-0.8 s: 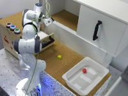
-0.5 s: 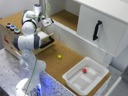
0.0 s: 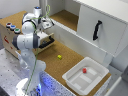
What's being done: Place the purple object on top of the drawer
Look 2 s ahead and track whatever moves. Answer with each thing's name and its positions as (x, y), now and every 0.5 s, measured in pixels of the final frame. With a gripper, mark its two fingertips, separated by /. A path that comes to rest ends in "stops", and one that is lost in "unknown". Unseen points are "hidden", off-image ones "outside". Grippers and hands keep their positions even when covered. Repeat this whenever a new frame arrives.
gripper: (42, 30)/(36, 33) (41, 33)/(35, 36) (41, 34)/(36, 36) (39, 35)/(37, 36) (36, 28)/(34, 30)

